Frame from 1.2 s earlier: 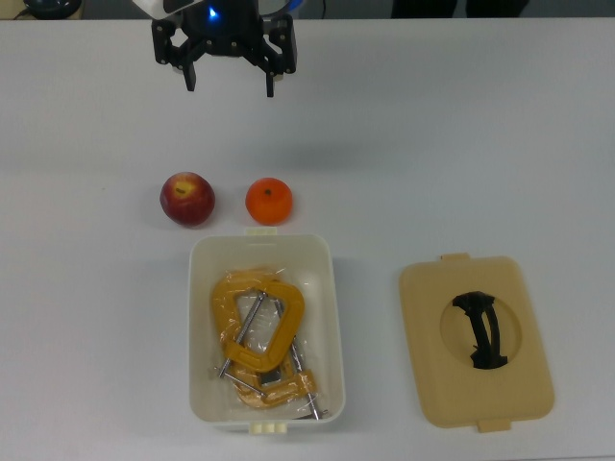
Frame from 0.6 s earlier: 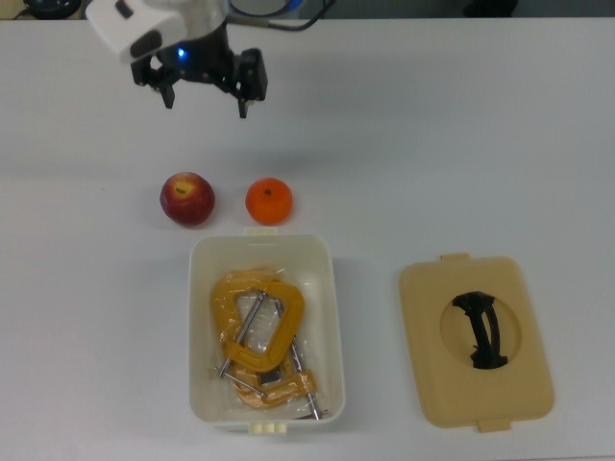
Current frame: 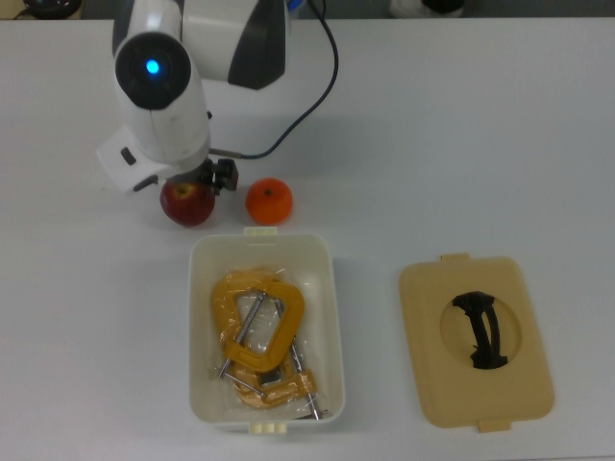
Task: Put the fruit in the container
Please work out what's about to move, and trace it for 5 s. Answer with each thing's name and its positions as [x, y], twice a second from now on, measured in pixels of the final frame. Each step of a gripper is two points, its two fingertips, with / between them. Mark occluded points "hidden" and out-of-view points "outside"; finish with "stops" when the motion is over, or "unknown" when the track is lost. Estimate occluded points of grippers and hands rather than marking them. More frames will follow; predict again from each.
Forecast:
red apple: [187, 199] [177, 197] [160, 199] [207, 275] [232, 306] [231, 299] stops
orange: [269, 201] [269, 201] [269, 201] [269, 201] [269, 201] [269, 201] [269, 201] [267, 202] [263, 201] [266, 212] [281, 276]
gripper: [159, 179]/[216, 189] [154, 194]/[205, 203] [124, 177]/[187, 189] [177, 274]/[247, 278] [186, 225]/[259, 236] [224, 157]/[288, 155] [253, 187]/[307, 181] [243, 201]/[293, 198] [241, 205]/[287, 203] [230, 198]/[289, 198] [258, 285]/[317, 280]

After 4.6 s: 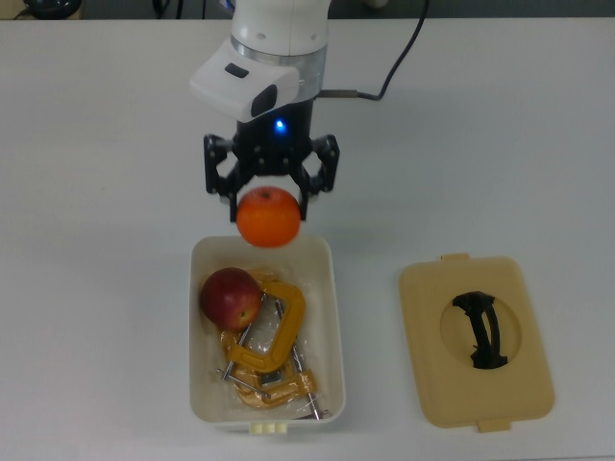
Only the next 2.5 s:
orange: [268, 217] [284, 292] [308, 349] stops
gripper: [236, 217]/[298, 216] [256, 294]/[314, 289] [235, 263]/[303, 267] [212, 158]/[281, 169] [218, 73]/[291, 82] [215, 48]/[289, 57]

